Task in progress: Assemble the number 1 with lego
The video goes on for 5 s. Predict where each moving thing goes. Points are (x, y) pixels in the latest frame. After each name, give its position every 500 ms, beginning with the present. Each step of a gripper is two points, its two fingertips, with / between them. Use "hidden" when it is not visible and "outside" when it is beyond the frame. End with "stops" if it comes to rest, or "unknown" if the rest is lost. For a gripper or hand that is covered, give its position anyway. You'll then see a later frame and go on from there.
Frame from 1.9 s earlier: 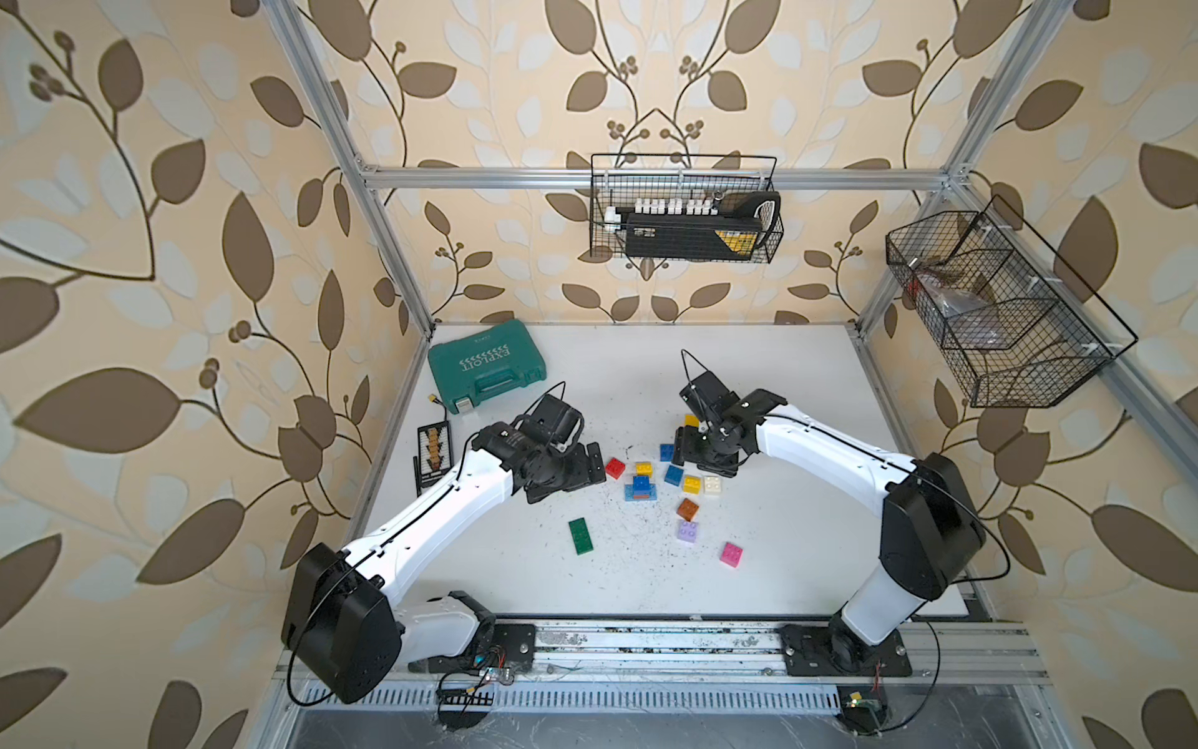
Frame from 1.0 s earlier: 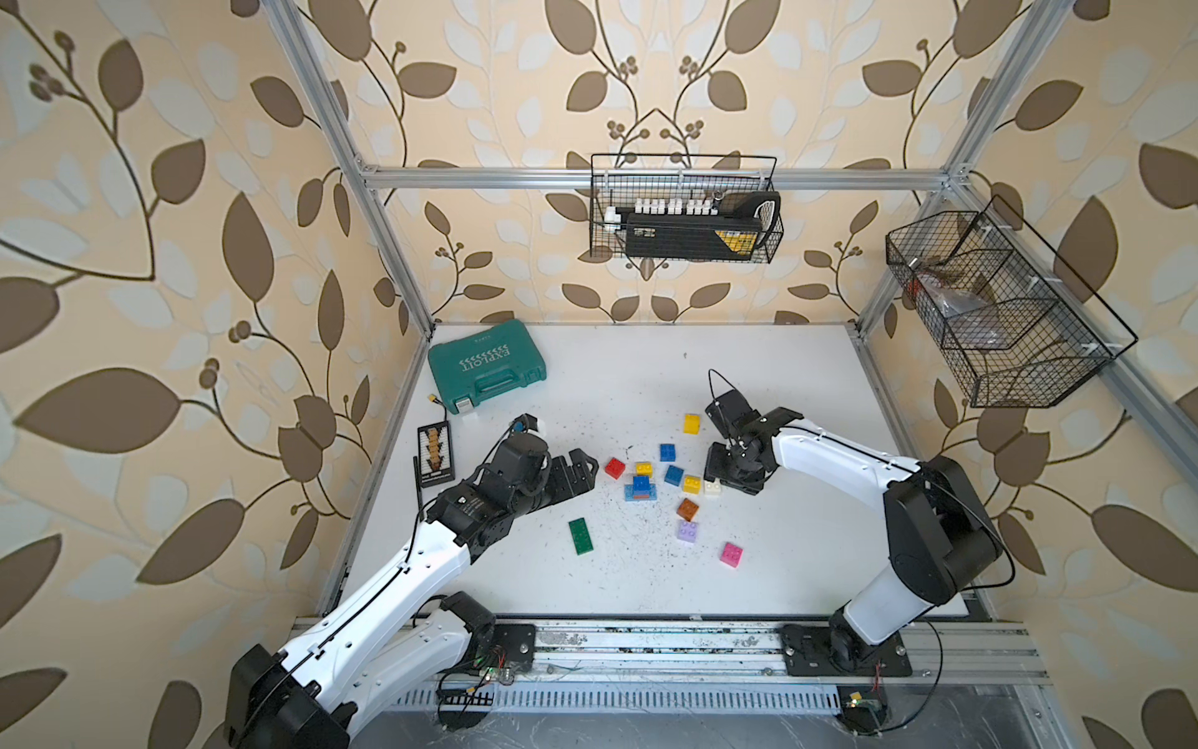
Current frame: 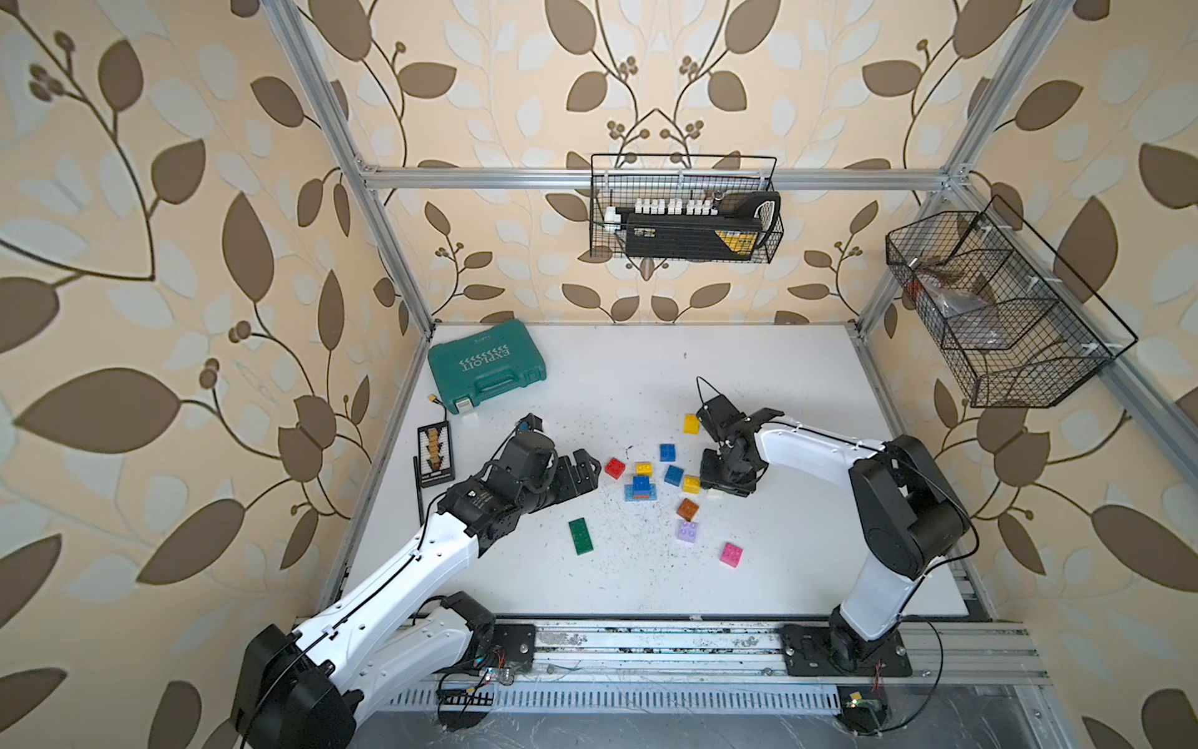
white lego brick: (711, 485) hidden (642, 479) stops
right gripper: (704, 485)/(741, 494) (687, 471)/(721, 477) (648, 474)/(676, 476) (633, 481)/(657, 481) (633, 483)/(658, 483) (632, 482)/(656, 482) (630, 480)/(656, 480) (629, 478)/(657, 478) (629, 477)/(657, 477) (626, 482)/(663, 482) (649, 470)/(699, 474)

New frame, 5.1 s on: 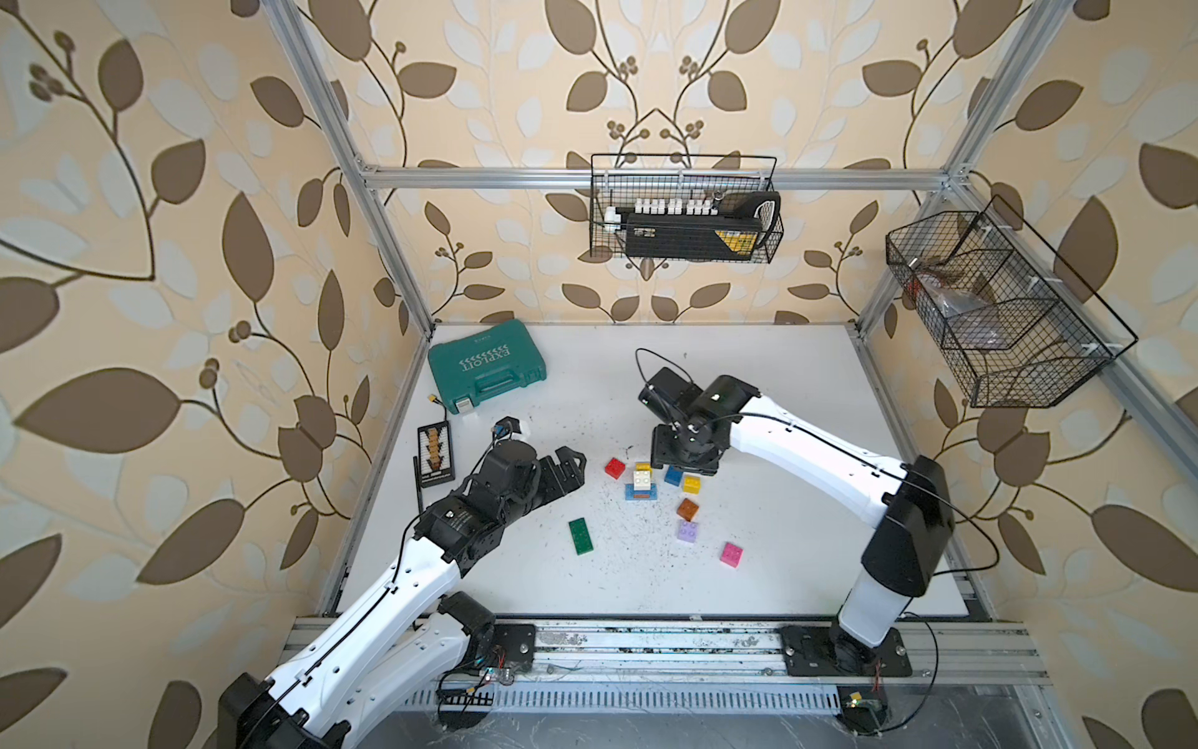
yellow lego brick: (691, 483) (691, 483) (689, 485) hidden hidden hidden hidden (711, 485) (711, 483) (718, 486) (722, 484)
left gripper: (565, 448)/(582, 483) (565, 455)/(584, 488) (564, 461)/(582, 492) (560, 464)/(579, 495) stops
right gripper: (655, 466)/(708, 472) (675, 469)/(722, 481) (673, 480)/(718, 492) (687, 492)/(732, 505) (694, 500)/(737, 518) (698, 508)/(739, 532) (701, 495)/(738, 521) (700, 477)/(738, 500) (700, 477)/(743, 496) (705, 483)/(748, 491) (707, 482)/(748, 480)

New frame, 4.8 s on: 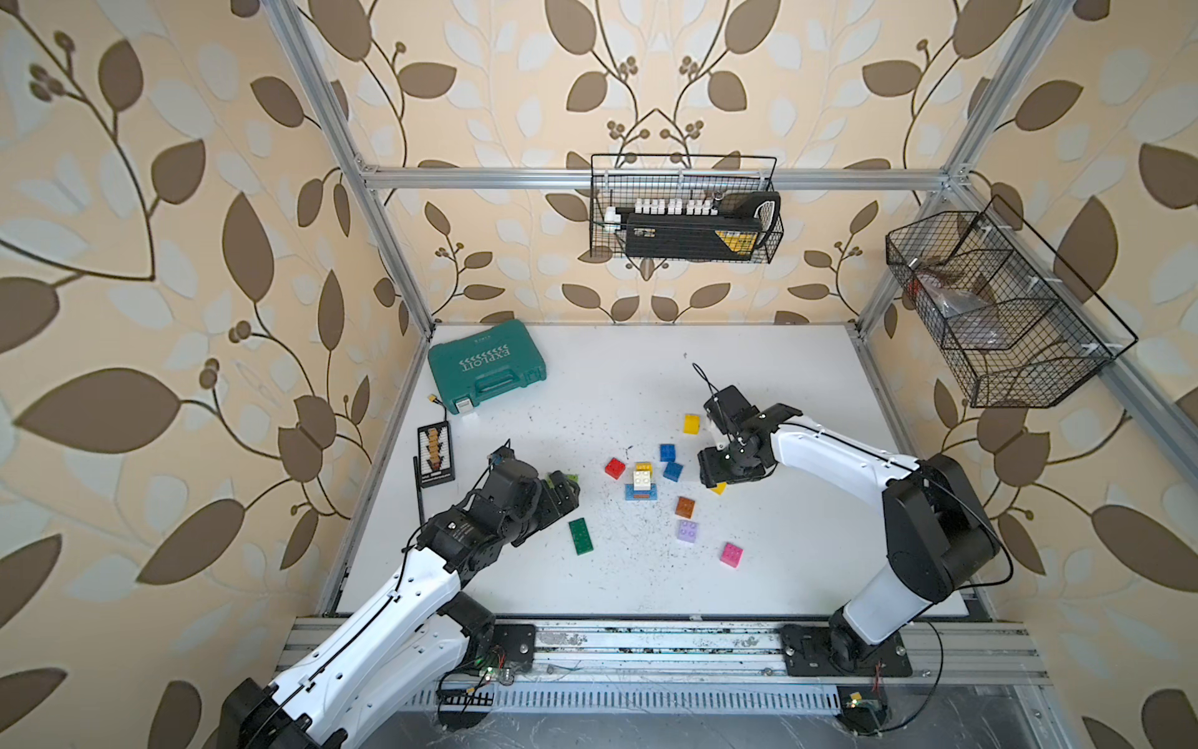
right gripper: (706, 483)/(747, 481) (708, 481)/(750, 479) (711, 479)/(753, 476) (713, 477)/(756, 474) (714, 481)/(756, 479) (717, 484)/(750, 484) (714, 485)/(741, 487) (681, 482)/(708, 484) (648, 479)/(675, 482) (630, 477)/(656, 481) (628, 477)/(655, 481)

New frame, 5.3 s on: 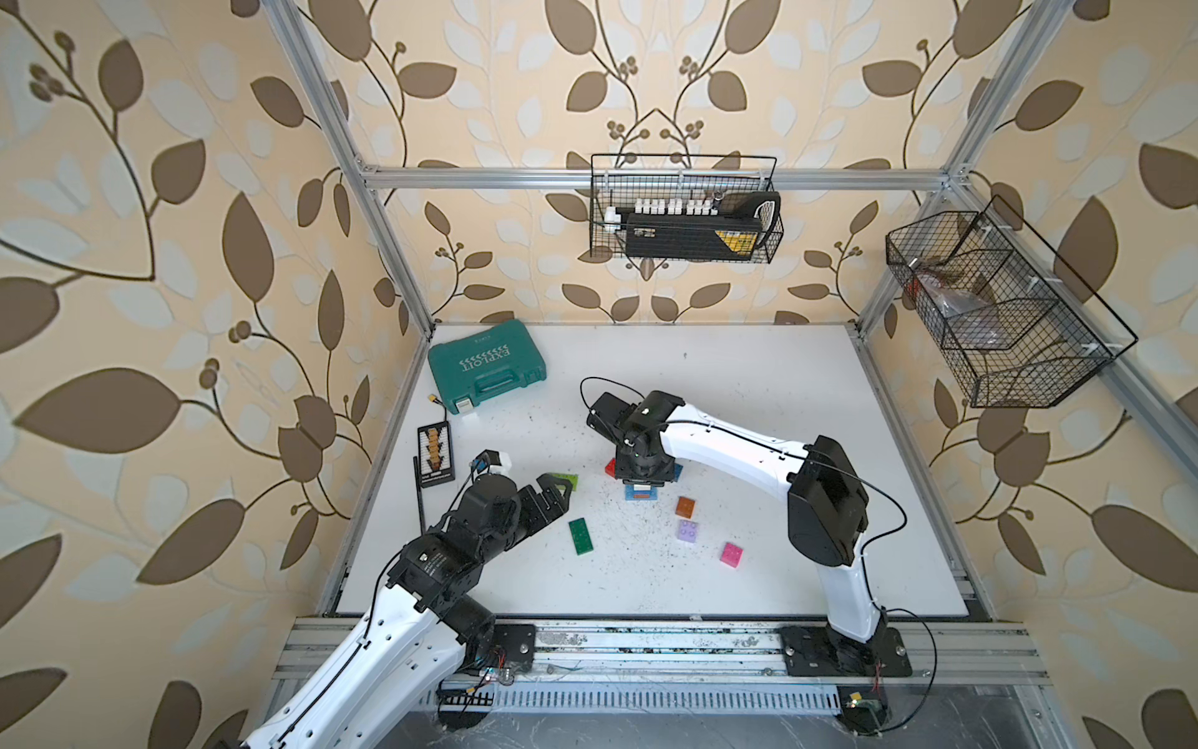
white lego brick: (642, 481) (642, 481) (642, 481) (642, 479) (644, 478) (647, 477) hidden hidden hidden hidden (760, 459)
blue and orange lego stack with light blue base: (640, 489) (641, 488) (642, 487) (642, 485) (642, 483) (646, 483) hidden hidden hidden hidden (752, 474)
right gripper: (627, 477)/(655, 481) (628, 479)/(655, 482) (629, 477)/(655, 480) (629, 472)/(657, 474) (629, 468)/(659, 470) (631, 470)/(664, 472) (634, 489)/(668, 489) (635, 497)/(668, 495) (653, 485)/(686, 483) (692, 473)/(722, 472) (731, 462)/(758, 460)

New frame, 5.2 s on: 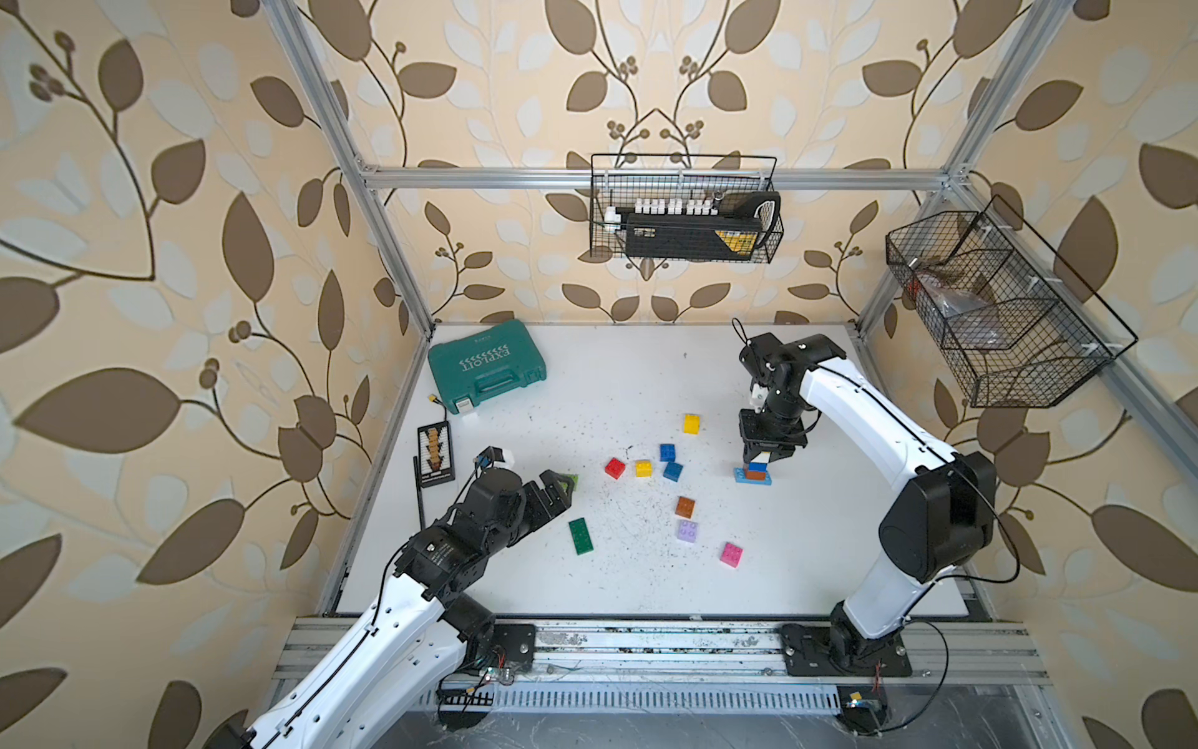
white lego brick: (760, 459) (754, 469) (748, 478) (743, 487) (737, 481) hidden hidden hidden hidden (756, 440) hidden
yellow lego brick: hidden hidden hidden (743, 476) (737, 470) hidden hidden hidden (758, 433) hidden hidden
blue and orange lego stack with light blue base: (752, 474) (749, 487) (744, 497) (739, 507) (737, 502) (737, 498) (736, 493) (739, 469) (749, 459) (751, 457) (741, 453)
right gripper: (749, 457)/(775, 455) (742, 468)/(768, 467) (736, 476)/(762, 476) (730, 485)/(756, 485) (726, 477)/(756, 479) (723, 484)/(754, 486) (719, 491)/(753, 493) (730, 468)/(761, 474) (752, 455)/(781, 470) (747, 434)/(779, 448) (734, 435)/(765, 444)

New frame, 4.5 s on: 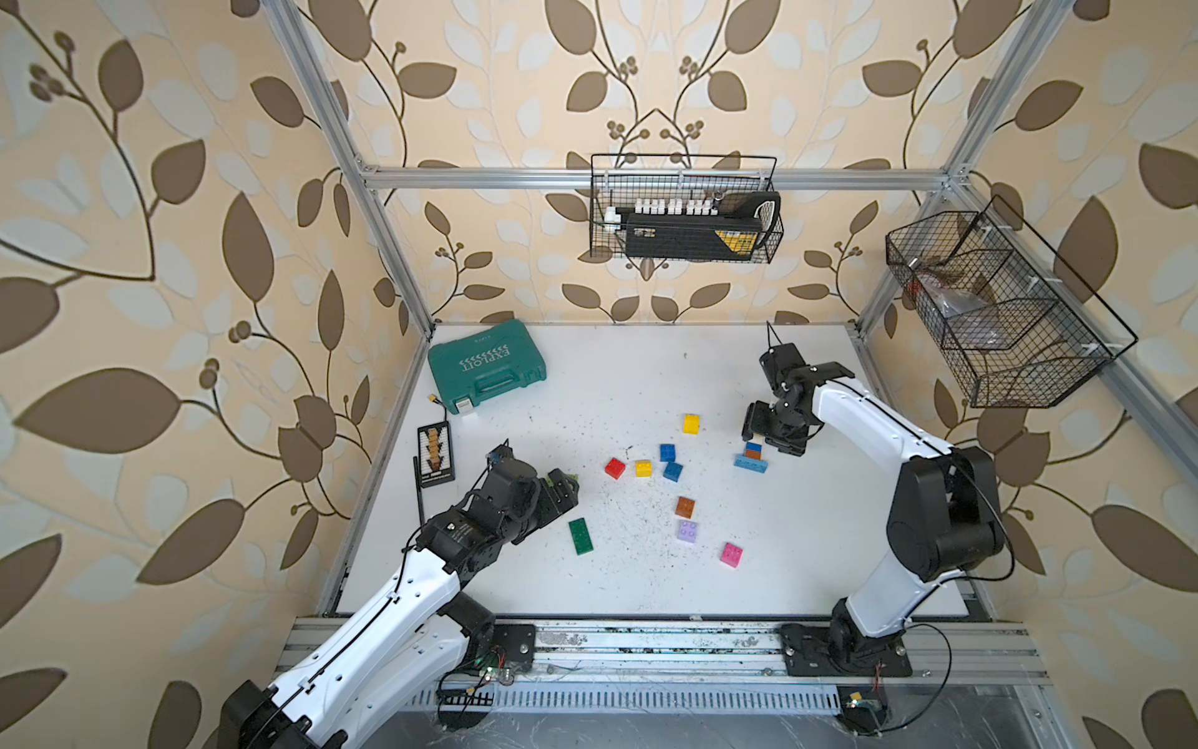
white lego brick: (756, 440) hidden hidden hidden hidden hidden (715, 423) hidden hidden hidden hidden
blue and orange lego stack with light blue base: (751, 457) (741, 453) (725, 447) (695, 439) (712, 440) stops
yellow lego brick: (691, 423) (691, 423) (687, 424) (670, 425) stops
left gripper: (558, 470)/(577, 502) (558, 469)/(578, 501) (558, 468)/(578, 500) (558, 468)/(578, 500) (558, 468)/(579, 500) (562, 468)/(580, 500) (562, 486)/(589, 504) (558, 531)/(610, 516) (557, 553)/(624, 521) (558, 539)/(627, 518) (559, 525)/(630, 516)
right gripper: (747, 434)/(779, 448) (734, 435)/(765, 444) (716, 435)/(745, 440) (685, 430)/(714, 432) (705, 430)/(735, 434) (723, 436)/(758, 453) (728, 440)/(762, 464) (713, 440)/(740, 462) (704, 440)/(727, 461) stops

